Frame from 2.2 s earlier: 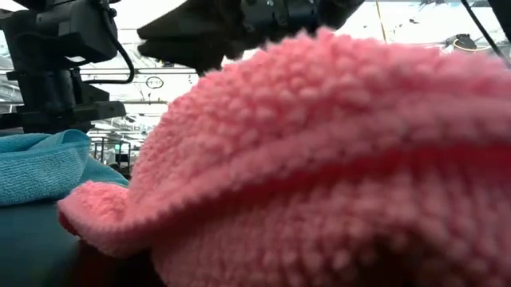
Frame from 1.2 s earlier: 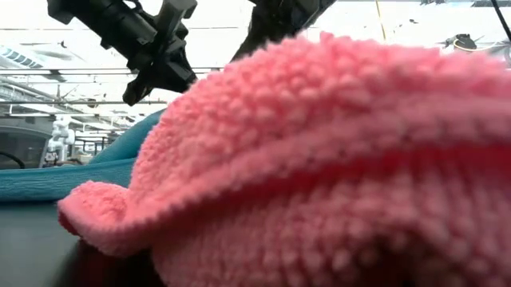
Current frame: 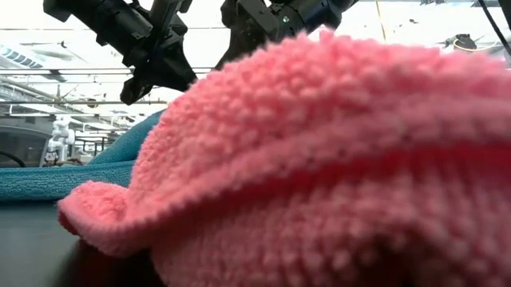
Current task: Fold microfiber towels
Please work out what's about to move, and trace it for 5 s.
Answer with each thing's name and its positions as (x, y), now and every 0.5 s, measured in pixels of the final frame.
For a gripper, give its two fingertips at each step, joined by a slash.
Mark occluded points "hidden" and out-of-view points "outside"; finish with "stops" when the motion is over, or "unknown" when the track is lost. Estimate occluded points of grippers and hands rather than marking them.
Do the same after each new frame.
blue microfiber towel: (132, 163) (132, 163) (132, 163) (132, 163) (132, 163) (132, 163) (132, 163) (132, 163) (133, 164) (140, 164) (240, 136)
left gripper: (194, 95)/(199, 89) (194, 94)/(199, 88) (194, 92)/(199, 87) (194, 92)/(199, 87) (195, 92)/(200, 87) (196, 92)/(201, 87) (195, 93)/(200, 87) (193, 94)/(199, 88) (184, 103)/(195, 90) (184, 94)/(196, 82) (185, 89)/(195, 77)
right gripper: (206, 80)/(228, 97) (210, 80)/(230, 96) (214, 80)/(232, 96) (210, 80)/(230, 97) (211, 80)/(231, 97) (213, 80)/(233, 97) (212, 80)/(230, 96) (210, 81)/(226, 94) (224, 84)/(233, 91) (246, 78)/(251, 81) (251, 31)/(255, 34)

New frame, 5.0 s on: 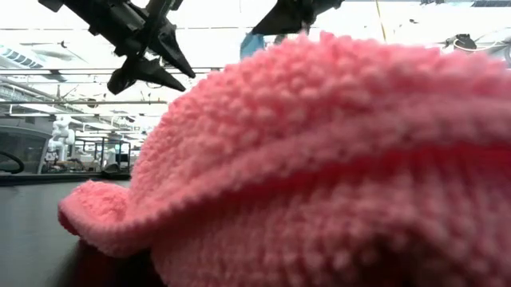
blue microfiber towel: (240, 136) hidden hidden hidden hidden hidden hidden hidden hidden hidden (235, 89)
left gripper: (185, 89)/(195, 77) (214, 144)/(235, 119) (252, 140)/(272, 115) (240, 151)/(270, 128) (236, 159)/(267, 138) (248, 153)/(274, 130) (252, 145)/(269, 128) (259, 137)/(265, 132) (255, 140)/(260, 135) (246, 128)/(251, 124) (194, 27)/(199, 24)
right gripper: (251, 31)/(255, 34) (252, 52)/(256, 56) (252, 56)/(256, 60) (252, 56)/(256, 60) (251, 55)/(255, 59) (251, 55)/(255, 59) (243, 57)/(247, 61) (241, 57)/(245, 61) (243, 57)/(247, 61) (263, 63)/(268, 66) (276, 13)/(280, 16)

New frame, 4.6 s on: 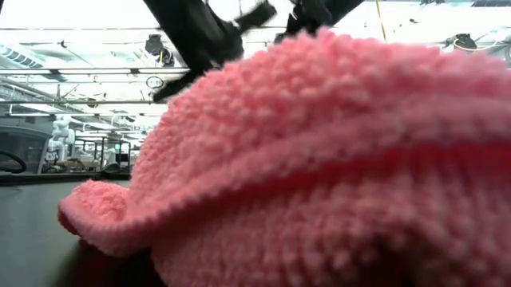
blue microfiber towel: hidden (235, 89) (216, 68) (194, 65) (195, 78) (194, 88) (198, 95) (193, 96) (177, 95) (168, 108) (178, 134)
left gripper: (244, 126)/(249, 122) (182, 2)/(187, 0) outside outside outside outside (125, 24)/(129, 20) (100, 21)/(105, 17) (75, 18)/(81, 14) outside outside
right gripper: (267, 64)/(272, 67) (278, 0)/(282, 3) outside outside outside (263, 0)/(266, 2) (266, 5)/(269, 9) (287, 10)/(291, 14) (329, 29)/(335, 33) (361, 66)/(368, 70) (356, 93)/(363, 95)

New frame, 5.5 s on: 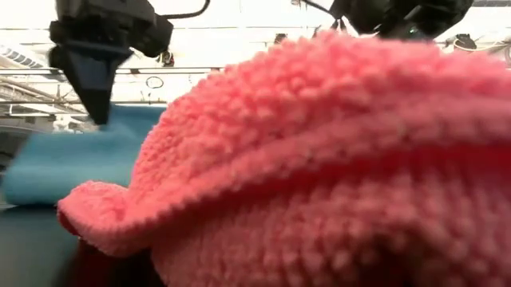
blue microfiber towel: (188, 159) (193, 163) (196, 169) (198, 177) (200, 185) stops
left gripper: (99, 124)/(105, 124) (121, 130)/(126, 130) (135, 132)/(140, 131) (139, 127)/(144, 126) (142, 123)/(147, 121) (152, 120)/(159, 119) (161, 119)/(171, 118) (170, 120)/(182, 119) (180, 121)/(193, 120) (183, 133)/(199, 132) (187, 146)/(204, 144)
right gripper: (351, 120)/(358, 120) (344, 125)/(350, 125) (336, 126)/(344, 126) (328, 121)/(340, 123) (319, 116)/(335, 120) (324, 118)/(340, 122) (323, 118)/(339, 122) (313, 113)/(329, 119) (303, 108)/(319, 116) (302, 105)/(318, 113) (300, 101)/(316, 111)

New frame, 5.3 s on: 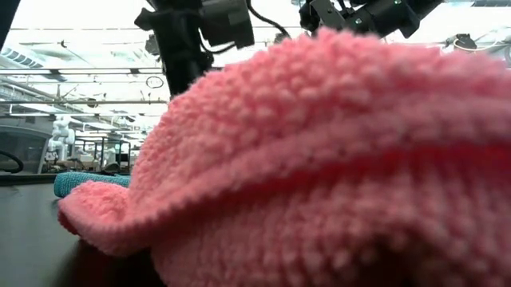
left gripper: (189, 153)/(208, 151) (189, 162)/(209, 160) (188, 168)/(208, 167) (189, 172)/(207, 172) (191, 173)/(204, 173) (193, 174)/(201, 174) (191, 164)/(199, 164) (180, 140)/(189, 140) (167, 140)/(175, 139) (161, 166)/(170, 165) (158, 169)/(167, 169)
right gripper: (299, 100)/(315, 110) (311, 107)/(328, 116) (331, 120)/(349, 126) (345, 134)/(361, 138) (348, 151)/(362, 153) (351, 167)/(363, 169) (357, 158)/(366, 159) (355, 134)/(364, 136) (343, 116)/(351, 120) (359, 130)/(367, 133) (385, 163)/(393, 165)

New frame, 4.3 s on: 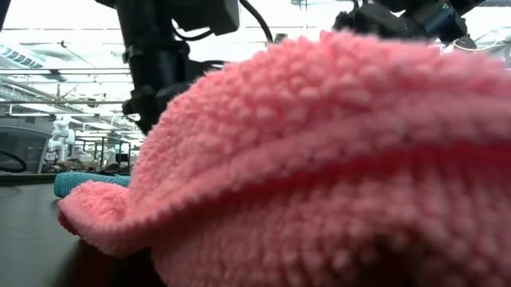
blue microfiber towel: (200, 185) (200, 185) (203, 185) (212, 185) stops
left gripper: (164, 163)/(172, 163) (158, 169)/(167, 168) (158, 170)/(167, 169) (153, 165)/(161, 164) (136, 143)/(142, 142) (154, 145)/(166, 143) (137, 159)/(163, 155) (139, 168)/(165, 165) (144, 170)/(170, 167) (139, 173)/(165, 171) (134, 177)/(161, 175)
right gripper: (343, 112)/(351, 116) (378, 153)/(386, 155) (394, 172)/(402, 173) (396, 154)/(404, 157) (351, 114)/(359, 118) (346, 108)/(356, 112) (337, 108)/(352, 114) (331, 108)/(347, 116) stops

